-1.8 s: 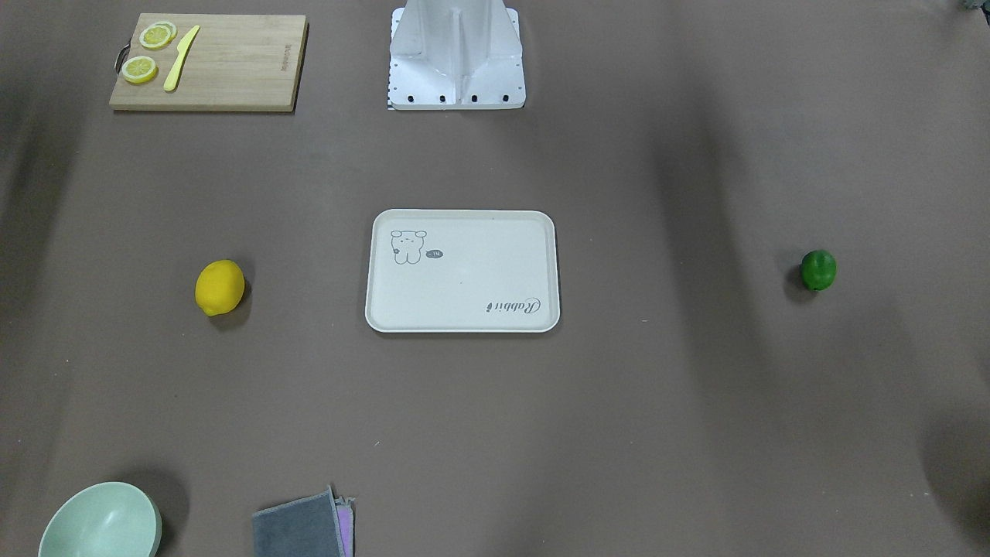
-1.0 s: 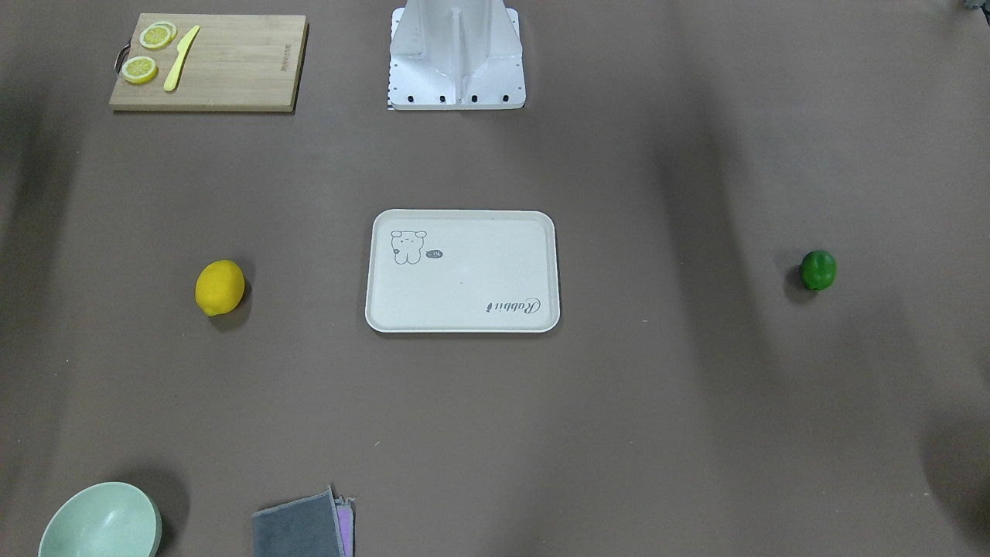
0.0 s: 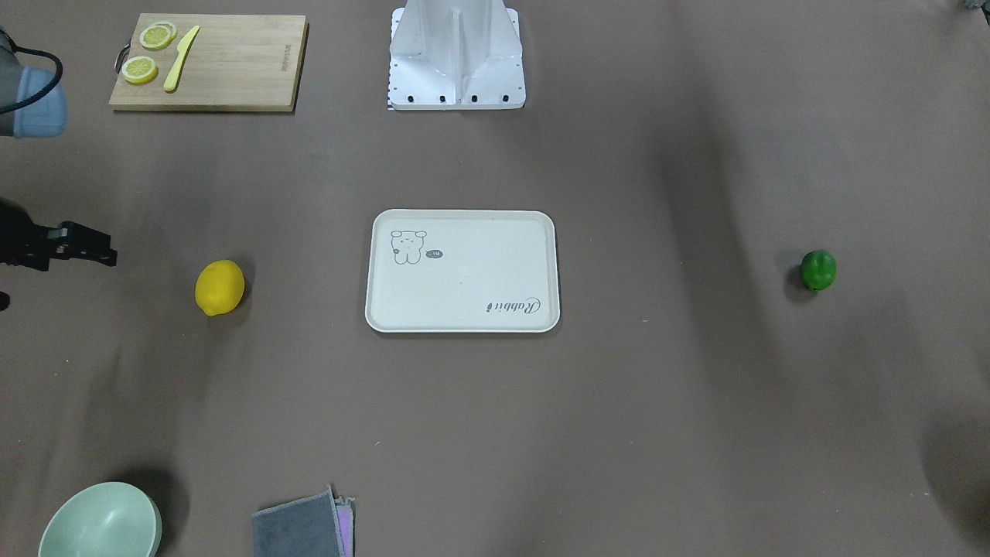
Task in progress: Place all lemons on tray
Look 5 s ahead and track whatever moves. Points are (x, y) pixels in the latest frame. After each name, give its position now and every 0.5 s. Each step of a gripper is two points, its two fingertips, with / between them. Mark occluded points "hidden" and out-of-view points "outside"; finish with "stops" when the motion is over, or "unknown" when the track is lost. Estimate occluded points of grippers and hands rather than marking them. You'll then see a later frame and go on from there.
yellow lemon: (220, 288) (220, 288) (220, 288) (220, 288) (233, 288) (263, 290) (293, 291) (355, 274) (385, 264) (396, 257) (396, 257)
robot's left gripper: outside outside outside outside (942, 242)/(886, 242) (905, 268)/(848, 264) (893, 281)/(838, 275) (879, 284)/(826, 278) (867, 283)/(815, 276) (851, 279)/(802, 272) (835, 274)/(787, 267)
robot's right gripper: (112, 259)/(48, 264) (189, 269)/(128, 279) (228, 281)/(170, 293) (244, 275)/(190, 287) (245, 273)/(196, 283) (249, 277)/(211, 286) (312, 276)/(273, 289) (381, 256)/(345, 271) (405, 240)/(371, 256) (407, 239)/(373, 256) (406, 246)/(357, 270)

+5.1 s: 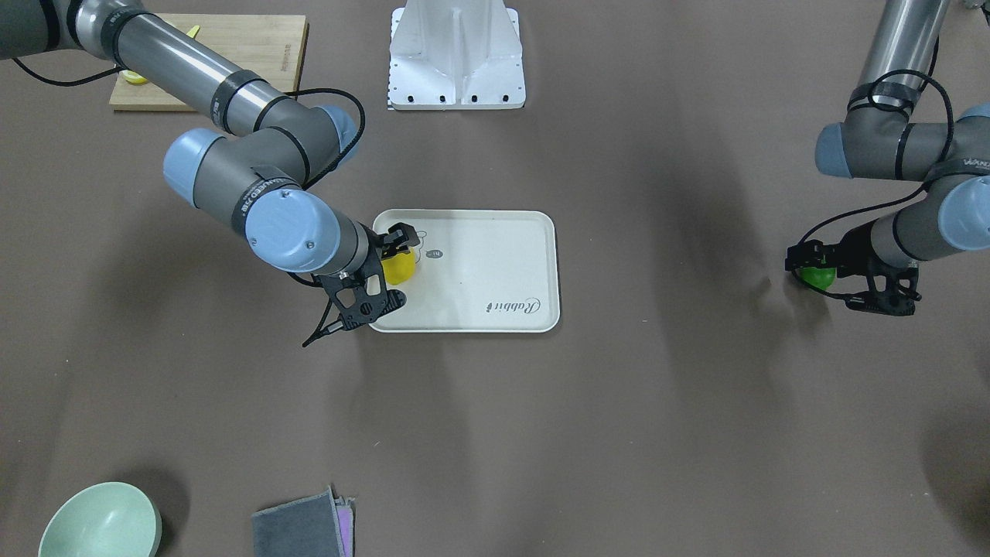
green lime: (817, 269) (811, 260) (804, 250) (775, 243) (680, 244) (585, 245) (511, 246) (504, 247) (512, 254) (520, 261) (524, 265)
robot's left gripper: (834, 274)/(787, 267) (825, 267)/(790, 262) (827, 256)/(802, 253) (779, 232)/(751, 227) (649, 229)/(622, 220) (559, 248)/(534, 240) (514, 245)/(488, 238) (515, 245)/(489, 239) (533, 255)/(507, 250) (566, 261)/(515, 257) (651, 251)/(593, 253)
robot's right gripper: (404, 249)/(354, 272) (350, 272)/(296, 296) (227, 265)/(170, 288) (131, 245)/(72, 267) (63, 225)/outside outside outside outside outside stops

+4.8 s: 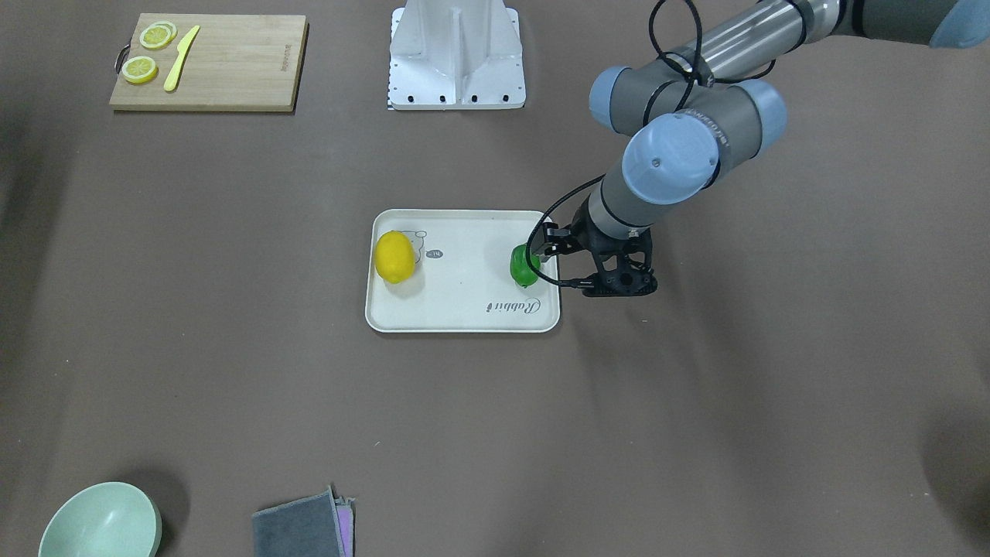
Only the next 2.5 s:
robot's left gripper: (599, 257)/(544, 257) (764, 258)/(702, 263) (953, 265)/(880, 263) outside/(988, 220) outside outside

